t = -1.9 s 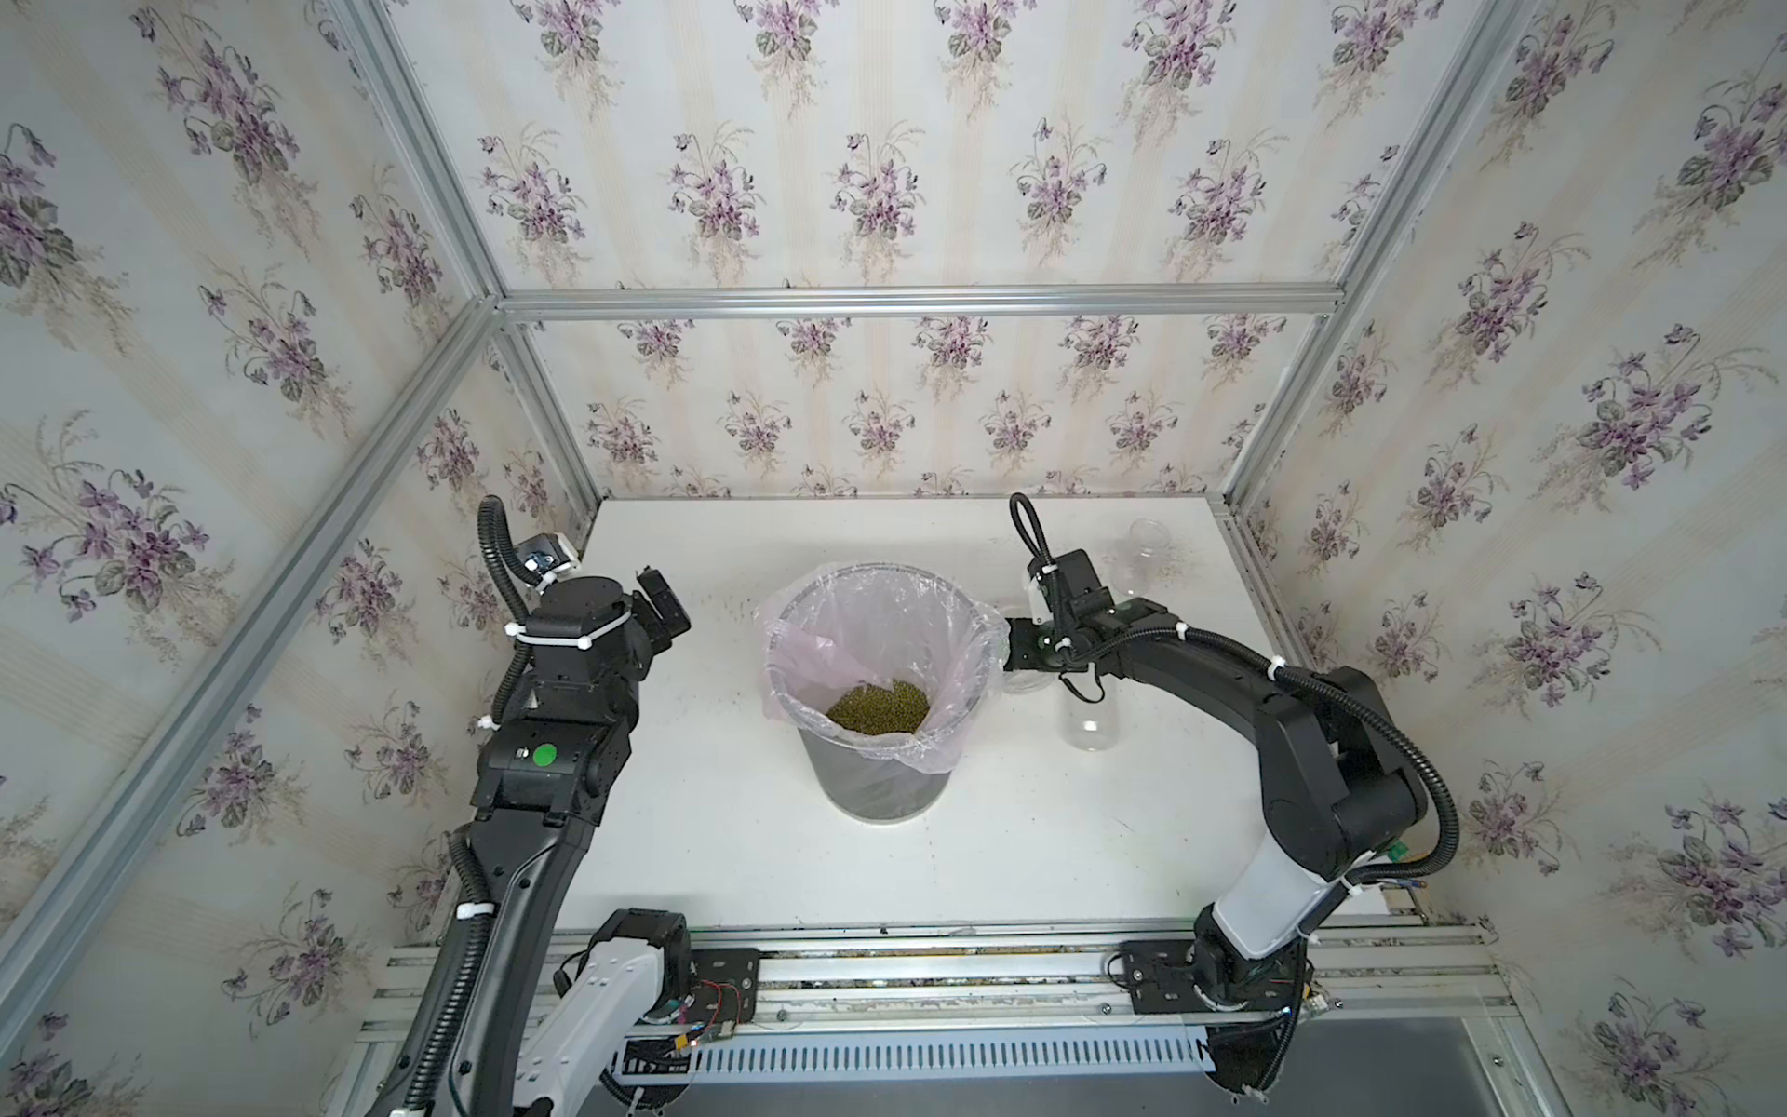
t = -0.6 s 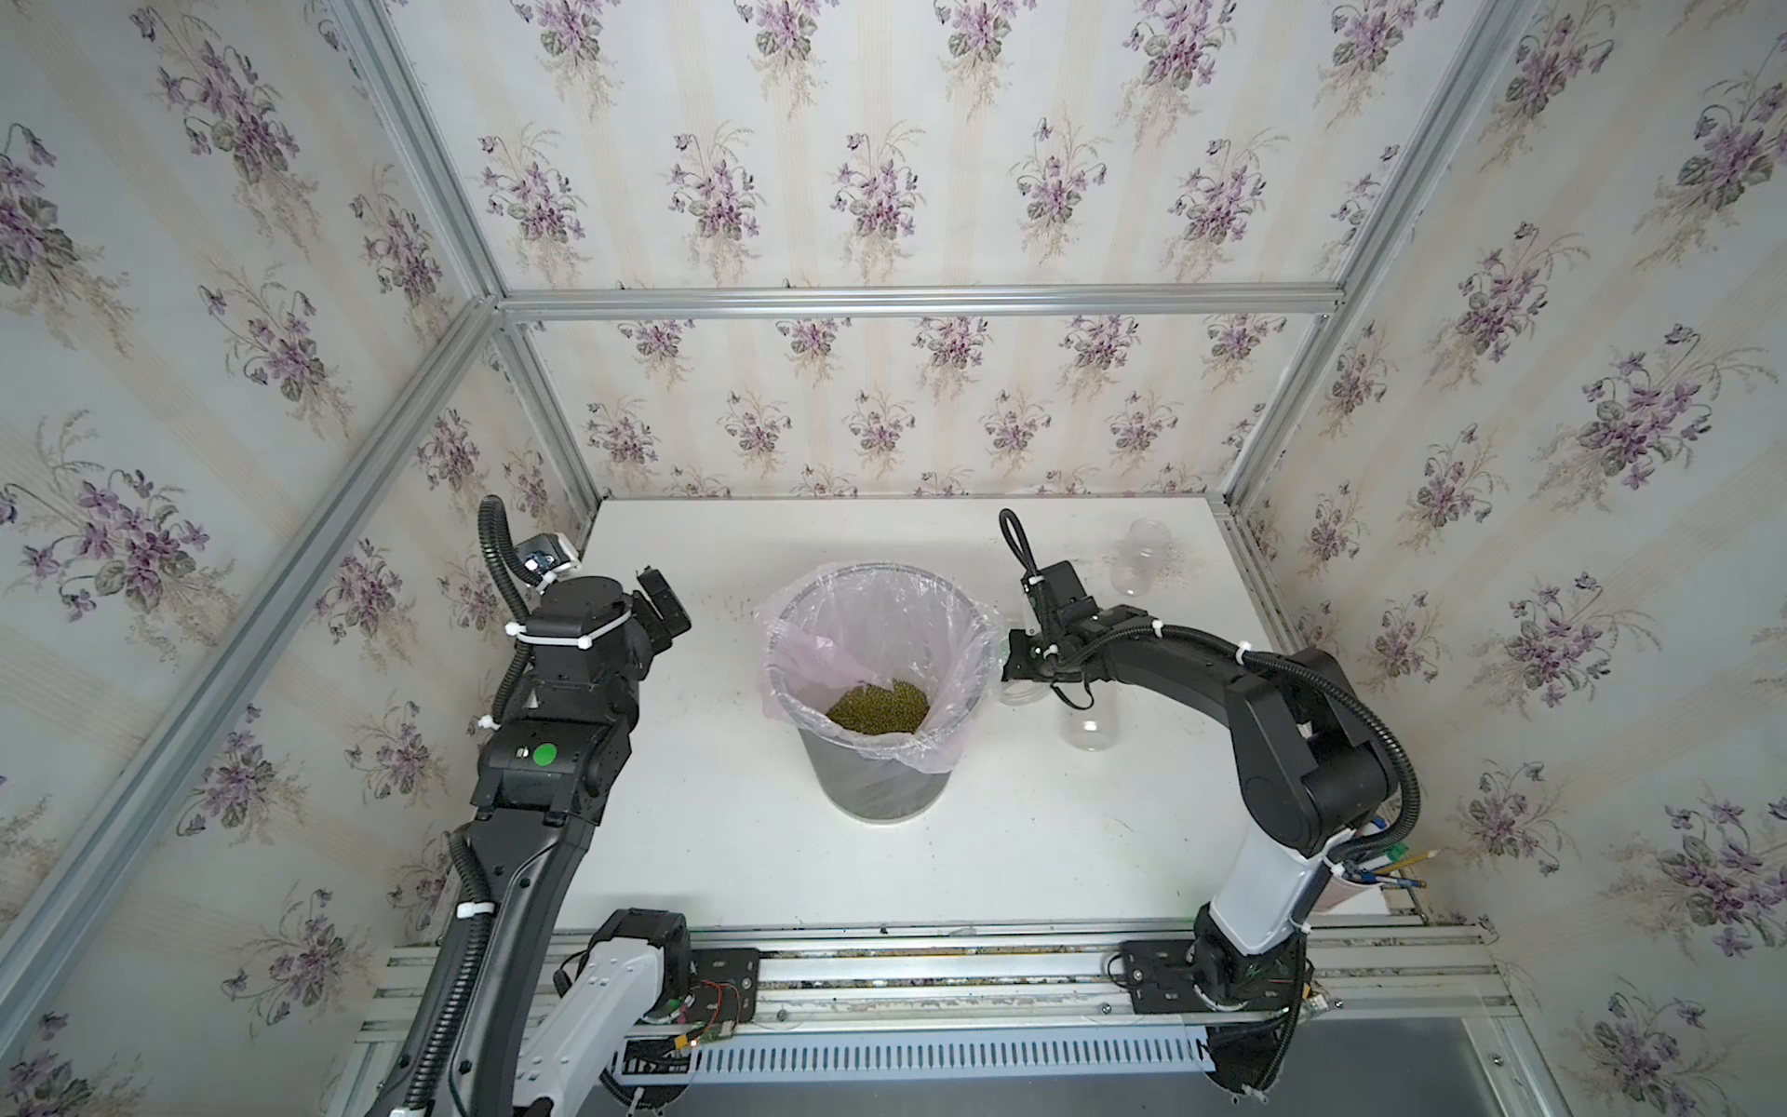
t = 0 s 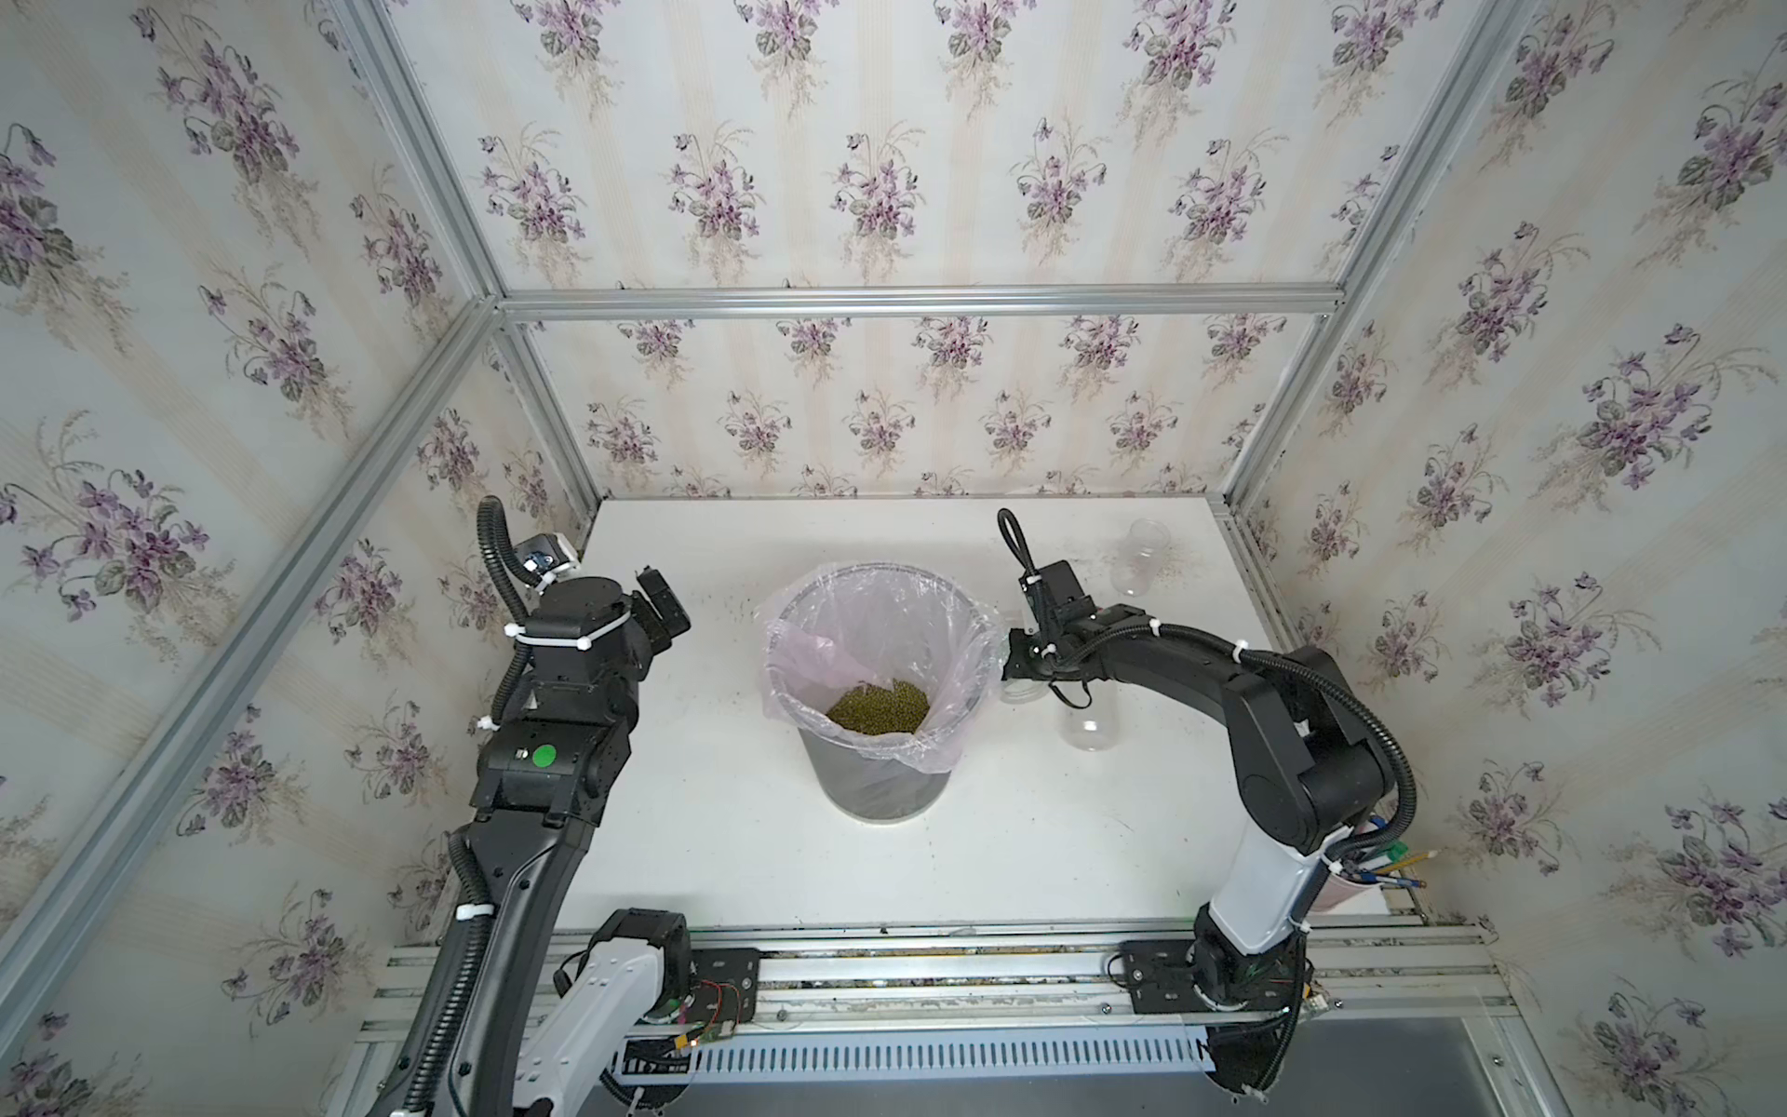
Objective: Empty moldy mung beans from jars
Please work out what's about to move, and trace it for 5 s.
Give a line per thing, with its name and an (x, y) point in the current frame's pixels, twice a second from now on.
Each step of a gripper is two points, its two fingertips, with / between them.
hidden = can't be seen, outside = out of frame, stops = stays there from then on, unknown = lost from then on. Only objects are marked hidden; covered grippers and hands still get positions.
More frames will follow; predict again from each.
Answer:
small clear jar: (1022, 667) (1019, 665) (1017, 660) (1016, 659) (1015, 658) (1014, 656) stops
robot's right gripper: (991, 661)/(1040, 661) (990, 655)/(1039, 655) (988, 656)/(1038, 656) (983, 654)/(1039, 654) (981, 656)/(1042, 655) (978, 635)/(1040, 634) (979, 622)/(1042, 620) (978, 619)/(1041, 617) (990, 586)/(1055, 587) (1088, 549)/(1164, 565) (1149, 595)/(1224, 623)

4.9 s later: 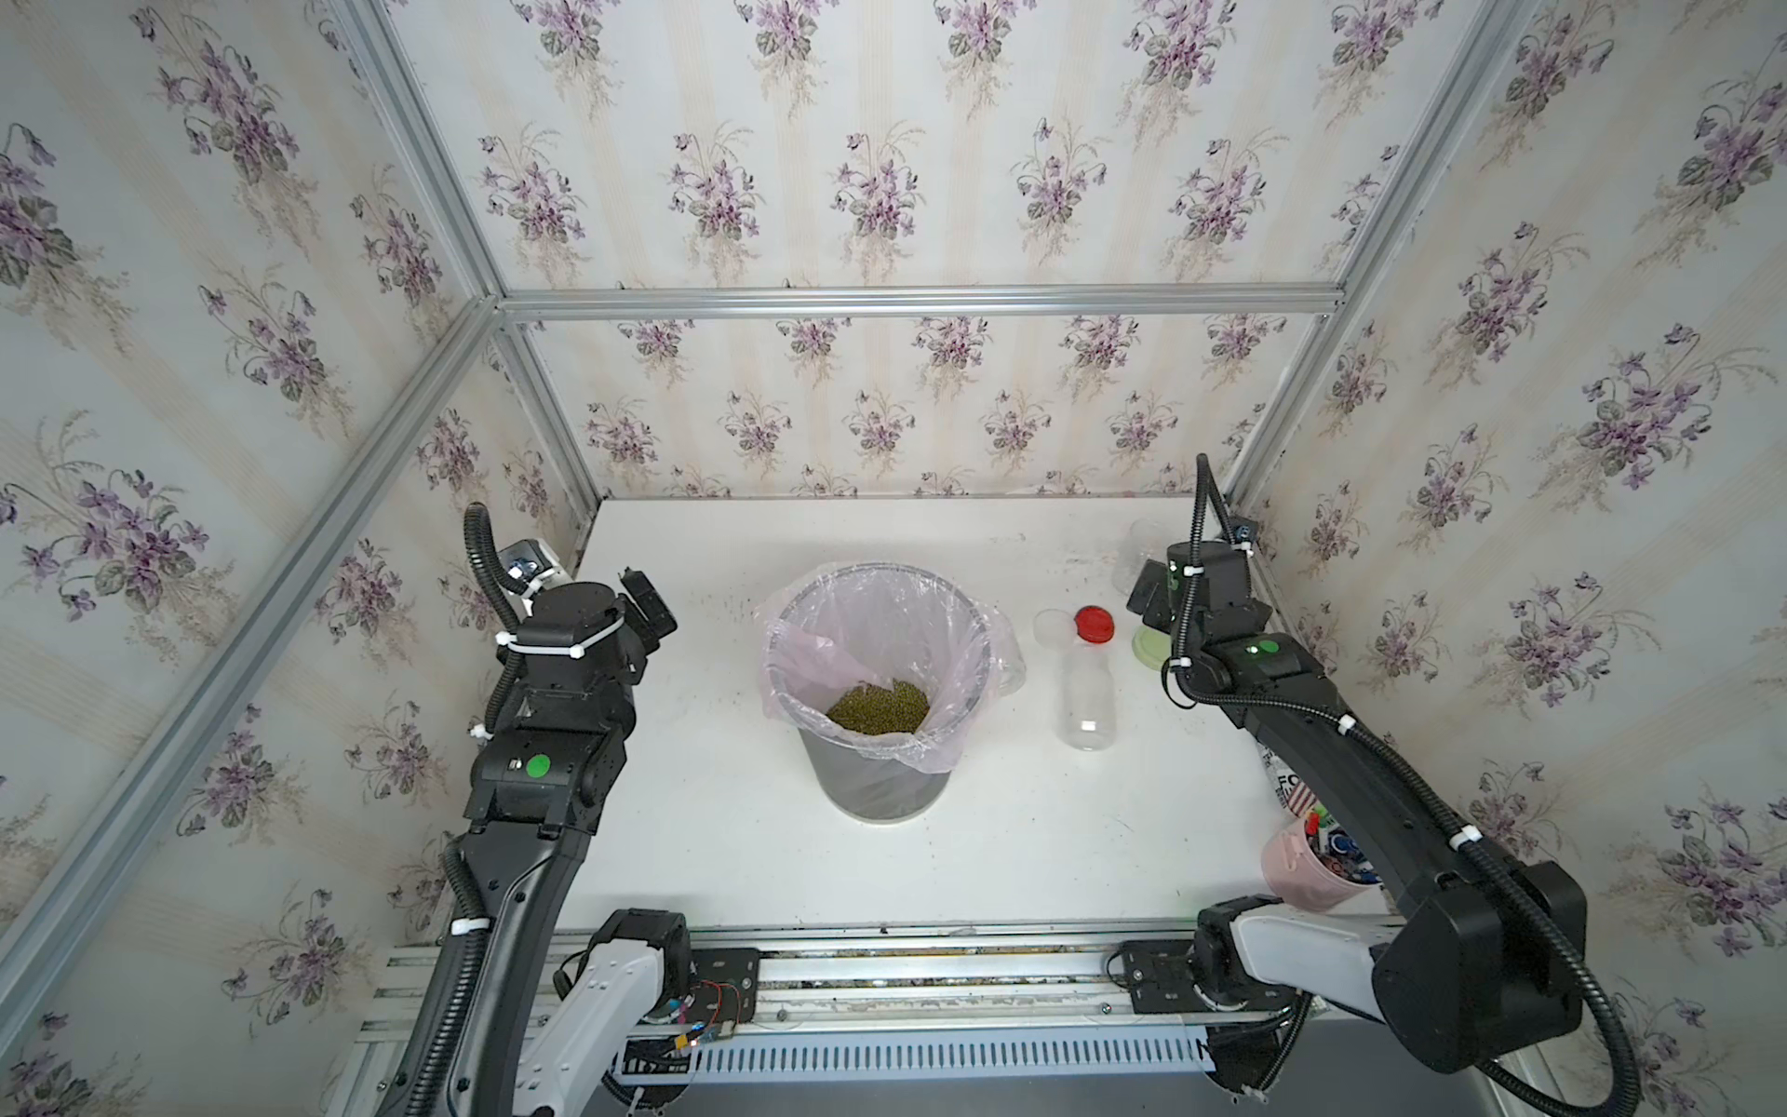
robot's left gripper: (545, 621)/(630, 576) (544, 622)/(630, 577) (545, 622)/(630, 577) (545, 622)/(630, 577) (544, 622)/(630, 577) (558, 607)/(644, 565) (555, 612)/(636, 564) (572, 593)/(654, 556) (606, 580)/(687, 559) (628, 603)/(704, 586) (641, 624)/(715, 611)
robot's right gripper: (1154, 576)/(1230, 605) (1135, 657)/(1206, 684) (1119, 700)/(1185, 729) (1106, 697)/(1169, 727) (1134, 664)/(1201, 697) (1181, 601)/(1252, 640) (1196, 591)/(1267, 633) (1187, 589)/(1261, 624) (1177, 600)/(1251, 631) stops

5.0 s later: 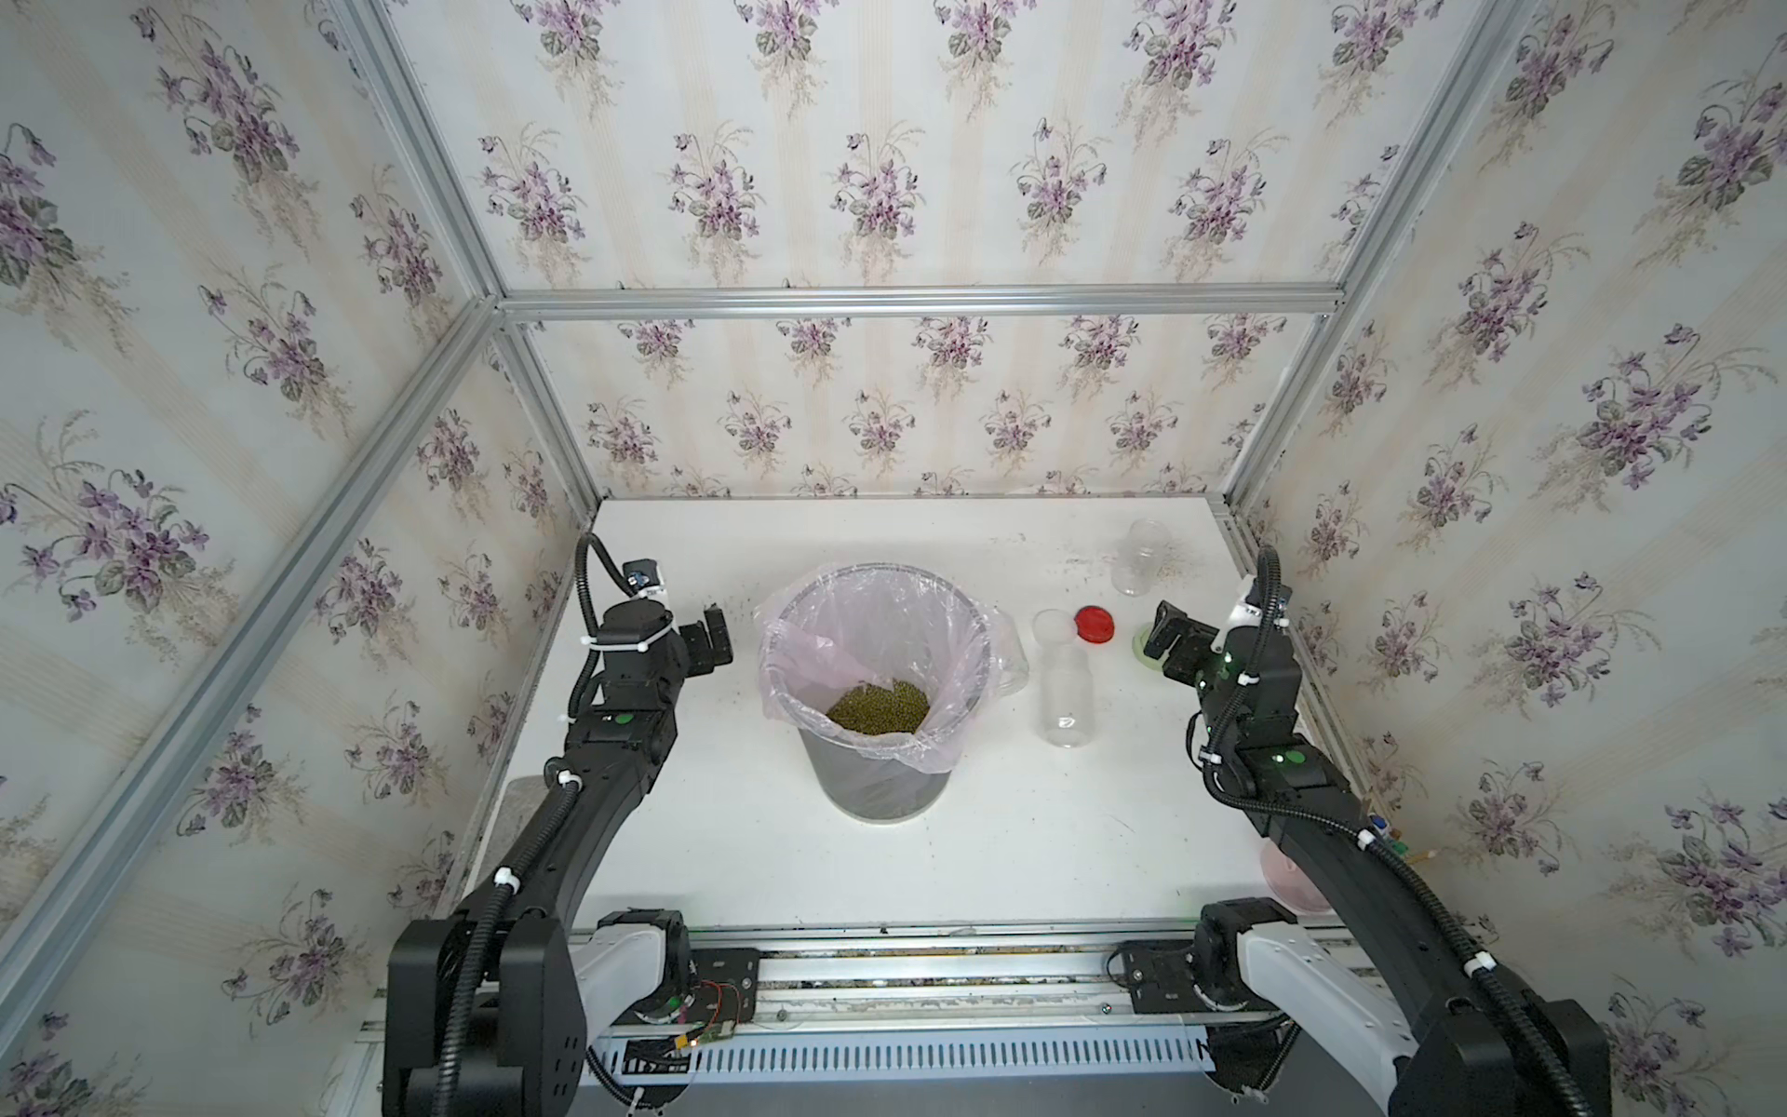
robot's left gripper: (641, 623)/(715, 611) (676, 665)/(744, 659) (695, 646)/(761, 646) stops
robot's right gripper: (1168, 606)/(1240, 633) (1170, 612)/(1241, 640) (1180, 634)/(1249, 665) (1181, 655)/(1252, 684) (1191, 651)/(1262, 682) (1147, 629)/(1218, 645) stops

